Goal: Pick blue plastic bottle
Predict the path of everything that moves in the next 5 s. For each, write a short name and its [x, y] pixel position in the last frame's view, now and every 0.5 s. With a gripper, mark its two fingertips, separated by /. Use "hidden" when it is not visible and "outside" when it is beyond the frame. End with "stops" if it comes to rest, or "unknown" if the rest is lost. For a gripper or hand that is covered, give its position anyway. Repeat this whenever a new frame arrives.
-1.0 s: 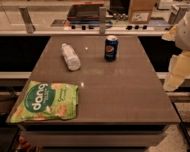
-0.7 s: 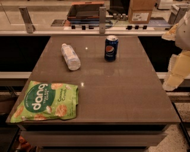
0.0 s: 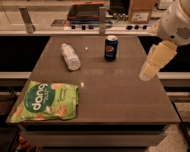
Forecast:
robot gripper: [143, 78]/[148, 32] [119, 68]/[134, 28] [99, 57]/[122, 23] [85, 47]/[114, 18] [78, 44]/[111, 19] [74, 44]/[111, 22] [63, 47]/[102, 31] [52, 53]/[91, 38] [43, 58]/[83, 44] [43, 62]/[81, 49] [49, 64]/[84, 52]

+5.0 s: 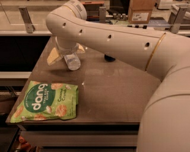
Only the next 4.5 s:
clear plastic bottle with blue label: [71, 57] [71, 57] [72, 57] [72, 57] [72, 57] [78, 53] [83, 48] [88, 40] [89, 29] [86, 21]
robot gripper: [49, 64]/[84, 52] [59, 63]/[83, 53] [64, 62]/[80, 55] [65, 61]/[79, 55] [65, 61]/[79, 55] [70, 57]/[83, 50] [75, 52]/[87, 46] [80, 43]/[92, 39] [82, 33]/[93, 28] [80, 26]/[90, 21]

